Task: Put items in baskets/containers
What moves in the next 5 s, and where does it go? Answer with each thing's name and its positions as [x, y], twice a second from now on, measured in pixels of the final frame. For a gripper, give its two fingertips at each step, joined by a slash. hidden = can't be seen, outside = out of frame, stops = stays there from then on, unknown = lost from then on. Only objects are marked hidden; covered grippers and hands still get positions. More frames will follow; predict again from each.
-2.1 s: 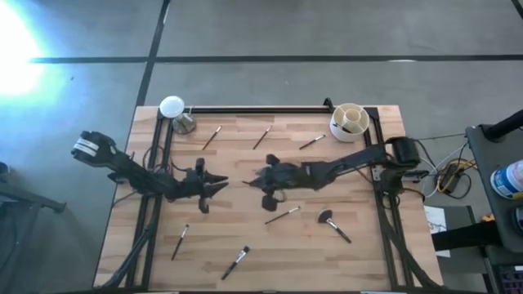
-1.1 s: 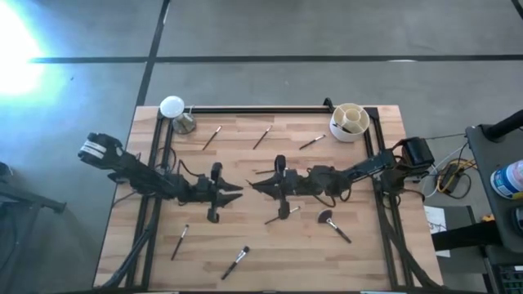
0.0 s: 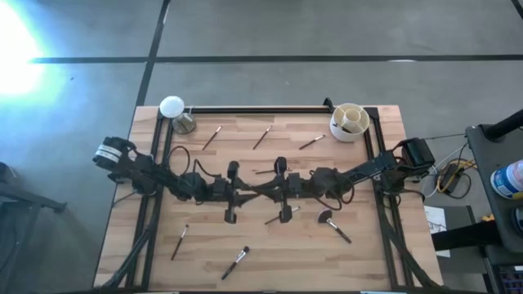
thin black makeup brush: [249, 187] [250, 187] [250, 186] [250, 186] [251, 186] [251, 186] [250, 186] [252, 185] [253, 185] [269, 173] [284, 162]
robot's right gripper: [255, 189]/[255, 189] [254, 189]/[254, 189] [254, 190]/[254, 189] [255, 191]/[255, 190] [255, 191]/[255, 191] [256, 193]/[256, 187] [258, 188]/[259, 181] [258, 189]/[259, 180] [262, 196]/[263, 183] [255, 190]/[257, 178] [257, 183]/[257, 182]

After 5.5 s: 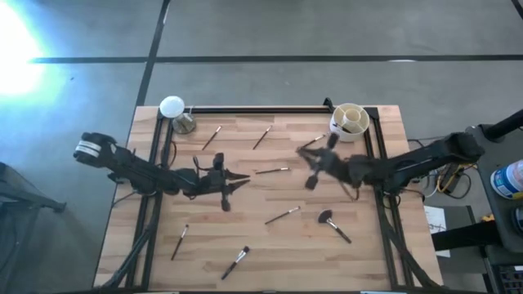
thin black makeup brush: [300, 150] [331, 127] [343, 123] stops
robot's left gripper: [249, 177]/[250, 179] [246, 172]/[246, 172] [246, 171]/[246, 171] [246, 171]/[246, 171] [246, 171]/[246, 171] [237, 173]/[237, 173] stops
robot's right gripper: [299, 147]/[300, 147] [333, 121]/[333, 121] [344, 117]/[344, 117] [347, 117]/[349, 116] [343, 118]/[348, 116] [333, 133]/[334, 133] [317, 185]/[317, 185] [337, 220]/[337, 220] [334, 223]/[339, 218] [330, 224]/[335, 219] [333, 220]/[337, 216]

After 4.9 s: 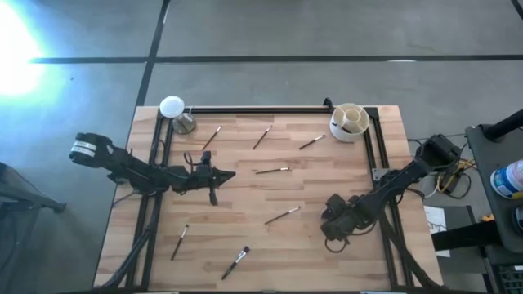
fan makeup brush: [333, 224] [329, 220] [316, 209] [303, 197] [300, 194] [301, 192] [286, 185] [266, 178] [257, 182] [252, 189] [251, 193]
robot's left gripper: [236, 174]/[236, 174] [236, 174]/[236, 174] [236, 174]/[236, 174] [236, 174]/[236, 174] [236, 174]/[236, 174] [236, 174]/[236, 174] [236, 174]/[236, 174] [240, 177]/[240, 178] [253, 192]/[252, 198] [254, 189]/[253, 196] [256, 188]/[256, 195]
robot's right gripper: [333, 221]/[337, 217] [329, 217]/[331, 215] [309, 205]/[309, 205] [313, 203]/[313, 203] [311, 202]/[314, 198] [314, 201]/[316, 199] [309, 195]/[309, 194] [278, 184]/[278, 183] [260, 193]/[260, 192] [259, 196]/[259, 194] [258, 199]/[258, 197]

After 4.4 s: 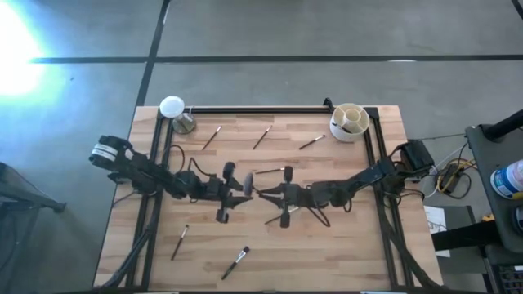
fan makeup brush: [253, 188] [251, 192] [250, 192] [251, 188] [255, 188] [256, 188] [254, 187] [253, 185] [265, 171] [307, 127] [333, 100]
robot's left gripper: [254, 190]/[253, 196] [256, 188]/[255, 195] [258, 191]/[257, 197] [259, 187]/[259, 190] [262, 187]/[262, 190] [263, 187]/[263, 190] [263, 187]/[263, 189] [262, 183]/[263, 193] [258, 182]/[259, 190] [247, 171]/[248, 179] [247, 170]/[248, 177]
robot's right gripper: [259, 195]/[259, 194] [258, 199]/[259, 197] [258, 199]/[258, 198] [264, 194]/[266, 187] [262, 197]/[266, 182] [246, 192]/[250, 176] [246, 185]/[246, 184] [249, 183]/[249, 183] [261, 172]/[261, 172] [306, 110]/[306, 110] [331, 88]/[331, 88]

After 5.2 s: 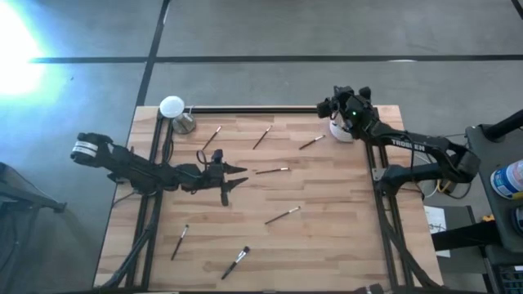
fan makeup brush: [338, 98] [338, 104] [338, 108] [338, 109] [338, 110] hidden [338, 111] stops
robot's left gripper: [247, 170]/[248, 177] [247, 170]/[248, 177] [247, 170]/[248, 177] [247, 170]/[248, 177] [246, 168]/[248, 176] [246, 169]/[248, 176] [228, 167]/[228, 167] [206, 201]/[206, 201] [191, 218]/[193, 221] [185, 223]/[189, 227] [185, 225]/[186, 225]
robot's right gripper: [335, 87]/[335, 87] [336, 95]/[336, 95] [335, 100]/[335, 99] [335, 99]/[339, 98] [336, 97]/[342, 95] [329, 106]/[329, 106] [315, 118]/[315, 117] stops

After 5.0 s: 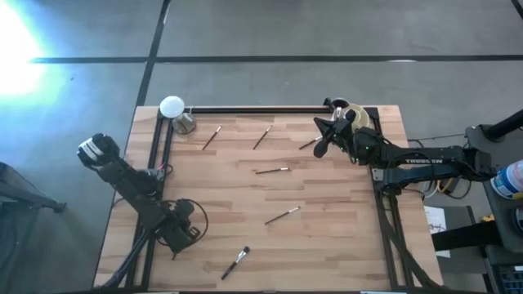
small black makeup brush with silver ferrule: [181, 243] hidden [240, 210] [262, 177] [269, 154] [271, 152] [271, 149] [270, 146] [270, 144] [301, 118] [330, 103]
robot's left gripper: [185, 225]/[186, 225] [204, 212]/[204, 212] [251, 199]/[251, 199] [267, 163]/[267, 163] [268, 137]/[268, 137] [271, 136]/[271, 136] [271, 138]/[271, 138] [271, 139]/[271, 139] [267, 138]/[267, 140] [252, 151]/[252, 155] [248, 154]/[248, 157]
robot's right gripper: [314, 119]/[314, 119] [314, 118]/[314, 118] [314, 119]/[314, 118] [314, 119]/[314, 118] [300, 147]/[300, 147] [279, 151]/[279, 145] [270, 145]/[271, 137] [268, 144]/[269, 143] [271, 140]/[271, 140] [300, 112]/[301, 112] [331, 94]/[331, 94]

